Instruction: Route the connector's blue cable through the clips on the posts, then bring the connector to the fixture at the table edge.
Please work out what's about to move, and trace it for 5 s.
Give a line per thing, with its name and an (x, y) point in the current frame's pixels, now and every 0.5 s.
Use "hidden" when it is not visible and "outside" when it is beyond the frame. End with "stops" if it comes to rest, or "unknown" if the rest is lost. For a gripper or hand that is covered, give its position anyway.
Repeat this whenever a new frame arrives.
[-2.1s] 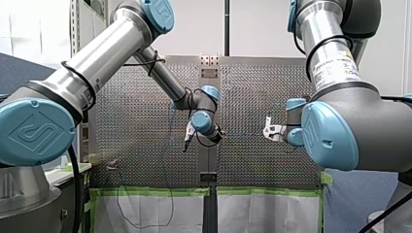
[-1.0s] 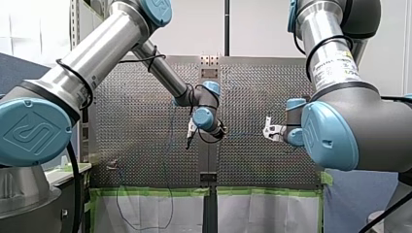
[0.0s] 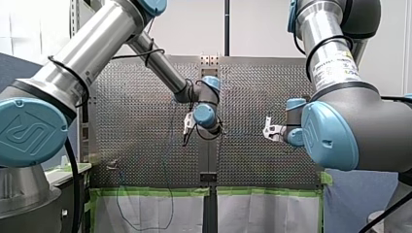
robot's left gripper: (216, 128) (214, 117) (215, 105) (206, 95) (199, 105) (192, 113) (186, 129) (177, 145) (174, 147) stops
robot's right gripper: (279, 131) (279, 131) (279, 131) (279, 131) (279, 132) (279, 132) (279, 132) (278, 132) (279, 133) (284, 128) (289, 108)

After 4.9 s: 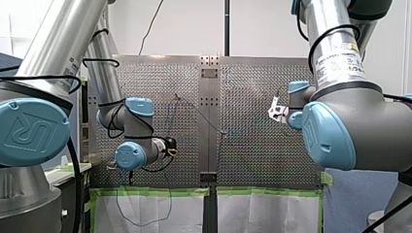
blue cable with connector: (176, 157) (184, 149) (187, 145) stops
robot's right gripper: (288, 112) (296, 91) (305, 87) (308, 99) (310, 96) (309, 99) (306, 99) (305, 98) (305, 98) (308, 98) (307, 100)

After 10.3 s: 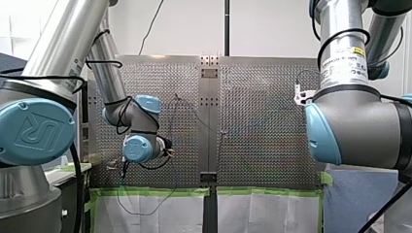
robot's right gripper: (305, 98) (305, 98) (304, 97) (304, 98) (305, 97) (307, 97) (308, 98) (311, 98) (315, 98) (321, 98) (328, 99)

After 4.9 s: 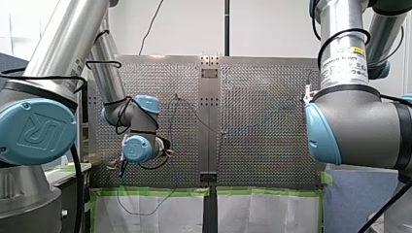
robot's left gripper: (166, 147) (166, 147) (166, 147) (166, 147) (166, 148) (172, 142) (178, 133) (176, 133) (174, 136) (171, 135) (166, 136)
robot's right gripper: (327, 99) (333, 101) (334, 102) (327, 106) (311, 105) (296, 105) (283, 106) (273, 112) (263, 121) (248, 123) (232, 127)

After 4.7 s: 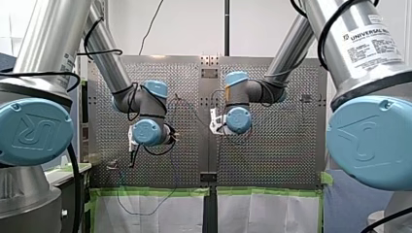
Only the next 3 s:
robot's left gripper: (170, 136) (163, 135) stops

